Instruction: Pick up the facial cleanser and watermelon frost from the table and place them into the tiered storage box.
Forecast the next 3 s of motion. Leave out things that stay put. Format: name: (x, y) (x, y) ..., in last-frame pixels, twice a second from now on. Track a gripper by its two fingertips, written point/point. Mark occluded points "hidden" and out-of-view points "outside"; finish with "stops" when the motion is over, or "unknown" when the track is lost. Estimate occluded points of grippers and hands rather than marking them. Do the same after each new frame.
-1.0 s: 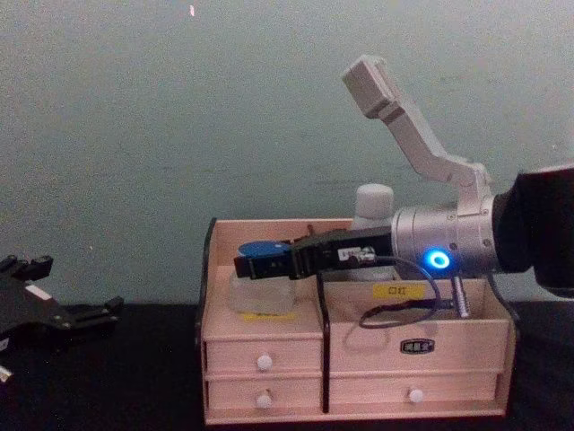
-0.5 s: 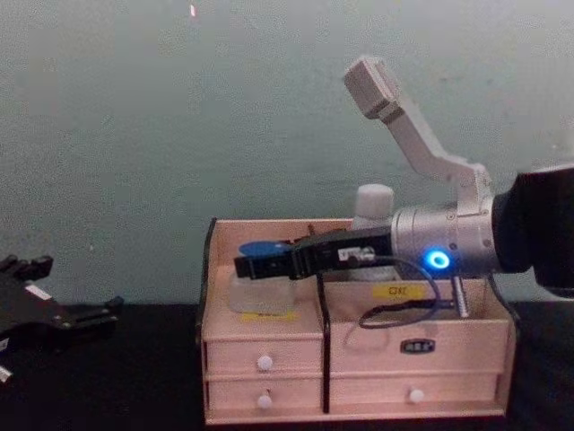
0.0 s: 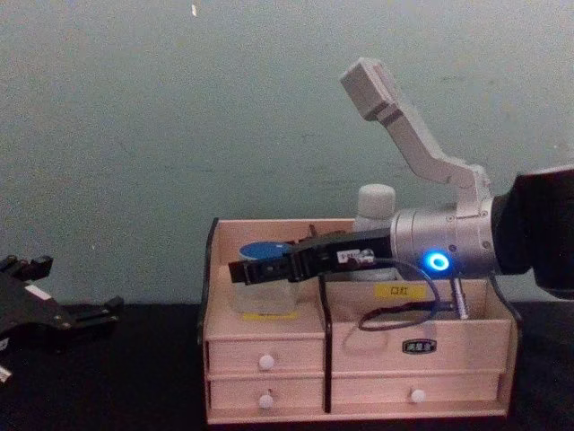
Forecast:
robot's right gripper: (236, 273)/(281, 252) (240, 261)/(287, 239) (287, 200)/(335, 180) (477, 242)/(527, 217) outside outside outside

